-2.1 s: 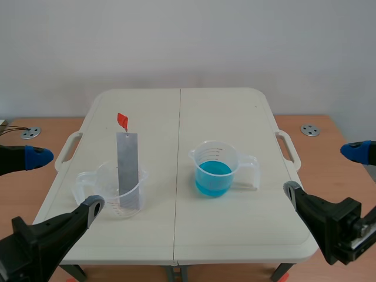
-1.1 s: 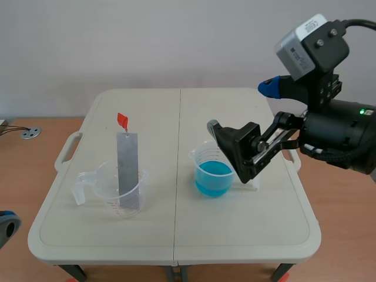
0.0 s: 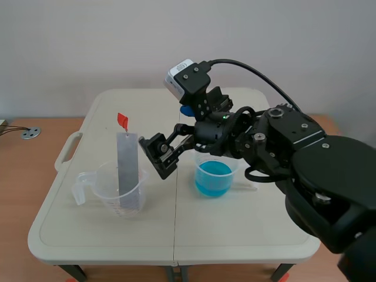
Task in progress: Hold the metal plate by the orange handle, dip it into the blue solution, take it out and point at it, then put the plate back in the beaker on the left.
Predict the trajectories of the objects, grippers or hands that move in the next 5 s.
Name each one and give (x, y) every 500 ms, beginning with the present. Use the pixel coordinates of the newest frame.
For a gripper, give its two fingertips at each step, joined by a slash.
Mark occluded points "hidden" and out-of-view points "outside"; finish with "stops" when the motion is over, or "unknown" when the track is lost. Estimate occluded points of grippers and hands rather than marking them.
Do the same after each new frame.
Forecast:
grey metal plate with orange handle: (128, 167) (128, 167) (128, 167) (128, 167) (128, 167) (128, 167) (123, 166) (118, 165) (113, 159) (107, 137) (138, 89)
robot's right gripper: (147, 138)/(185, 111) (114, 137)/(153, 105) (103, 146)/(142, 116) (102, 139)/(141, 108) (112, 127)/(139, 107) (120, 122)/(133, 112) (125, 117)/(126, 116) (98, 131)/(99, 130) (101, 120)/(102, 119) (93, 90)/(94, 89) (129, 31)/(130, 30)

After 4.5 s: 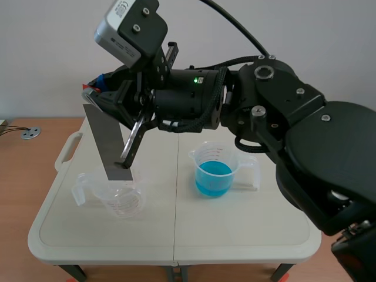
grey metal plate with orange handle: (107, 137) (138, 89) (200, 64) (220, 77) (231, 74) (233, 74) (232, 73) (231, 73) (232, 73) (232, 77) (231, 83)
robot's left gripper: outside outside (2, 222)/(2, 222) (44, 169)/(44, 169) (102, 131)/(102, 131) (148, 134)/(148, 134) (180, 128)/(180, 128) (188, 121)/(188, 121) (188, 122)/(188, 122) (141, 131)/(141, 131) (82, 164)/(82, 164)
robot's right gripper: (93, 90)/(94, 89) (129, 31)/(130, 30) (204, 1)/outside (233, 12)/(234, 10) (243, 9)/(245, 8) (243, 9)/(245, 8) (243, 8)/(245, 7) (243, 7)/(244, 6) (243, 7)/(244, 6) (243, 12)/(244, 11) (239, 21)/(240, 20)

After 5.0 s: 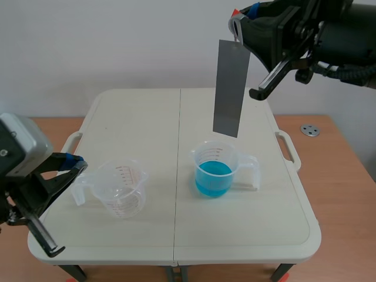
grey metal plate with orange handle: (231, 83) (227, 90) (232, 107) (230, 128) (227, 136) (224, 143) (221, 151) stops
robot's left gripper: (82, 164)/(82, 164) (27, 218)/(27, 218) outside stops
robot's right gripper: (239, 21)/(240, 20) (233, 32)/(235, 31) (239, 57)/(240, 56) (235, 86)/(236, 85) (226, 113)/(226, 112) (227, 118)/(228, 117) stops

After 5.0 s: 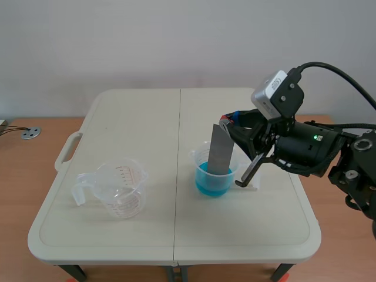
grey metal plate with orange handle: (221, 152) (220, 148) (218, 130) (222, 107) (224, 89) (223, 83) (222, 78) stops
robot's left gripper: outside outside outside outside (22, 191)/(22, 191) (83, 141)/(83, 141) (144, 118)/(144, 118) (177, 121)/(177, 121) (195, 122)/(195, 122) (194, 119)/(194, 119) (193, 119)/(193, 119)
robot's right gripper: (227, 120)/(228, 119) (226, 118)/(227, 117) (222, 88)/(223, 87) (231, 57)/(232, 55) (230, 26)/(231, 25) (229, 19)/(230, 17) stops

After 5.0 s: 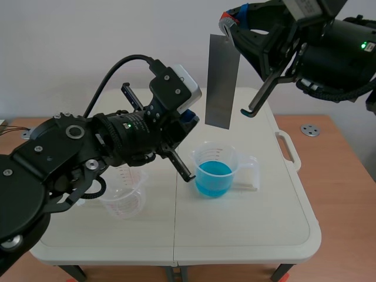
grey metal plate with orange handle: (222, 76) (222, 76) (221, 74) (186, 78) (152, 81) (125, 94) (99, 107) (104, 130) (108, 152) (111, 170) (118, 174)
robot's left gripper: (193, 119)/(193, 119) (135, 126)/(135, 126) (82, 172)/(82, 172) (24, 238)/(24, 238) outside stops
robot's right gripper: (229, 19)/(230, 17) (229, 18)/(230, 17) (228, 16)/(230, 15) (195, 26)/(196, 24) (144, 21)/(145, 19) (92, 24)/(93, 22) (78, 50)/(79, 48) (89, 79)/(90, 77) (94, 107)/(95, 106) (96, 131)/(97, 130) (101, 143)/(102, 140)

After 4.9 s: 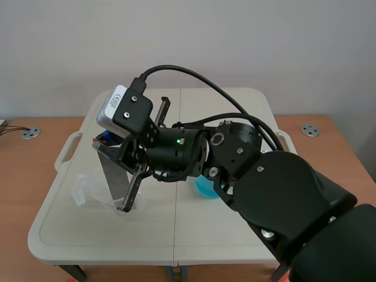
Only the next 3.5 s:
grey metal plate with orange handle: (117, 175) (122, 171) (126, 169) stops
robot's left gripper: outside outside outside outside outside/(31, 225) (20, 120)/(70, 165) (44, 100)/(94, 140) (53, 107)/(101, 146)
robot's right gripper: (101, 141)/(101, 139) (101, 144)/(111, 127) (98, 148)/(124, 107) (135, 103)/(173, 72) (182, 156)/(224, 121) (241, 166)/(290, 128) (249, 175)/(302, 139) (255, 173)/(308, 136)

